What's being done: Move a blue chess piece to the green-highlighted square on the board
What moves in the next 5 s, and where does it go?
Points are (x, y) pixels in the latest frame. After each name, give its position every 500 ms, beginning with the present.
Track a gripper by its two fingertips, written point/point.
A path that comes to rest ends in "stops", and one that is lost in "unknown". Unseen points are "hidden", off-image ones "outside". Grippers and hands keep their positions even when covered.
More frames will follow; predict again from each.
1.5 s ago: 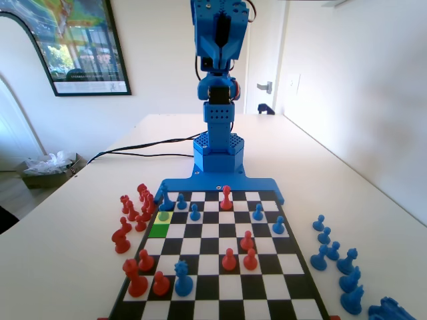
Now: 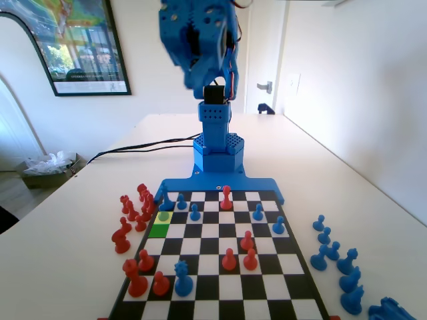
gripper: (184, 112)/(184, 112) (164, 142)/(164, 142) (156, 176)/(158, 176) (154, 195)/(162, 196) (157, 204)/(163, 204) (158, 212)/(165, 213) (155, 220)/(162, 220) (157, 224)/(164, 224) (157, 227)/(164, 227) stops

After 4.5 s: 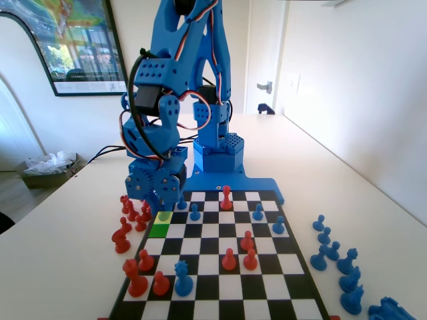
blue pawn: (163, 213) (163, 213) (160, 209) (159, 213) (158, 220) (157, 225) stops
gripper: (158, 228)/(165, 228) (160, 228)/(162, 228) (159, 224)/(161, 224) (158, 231)/(160, 231) (154, 241)/(156, 241) (153, 245)/(155, 245) (154, 245)/(160, 246) (158, 240)/(170, 241) (151, 213)/(153, 213) (150, 137)/(150, 137) (200, 89)/(200, 89)

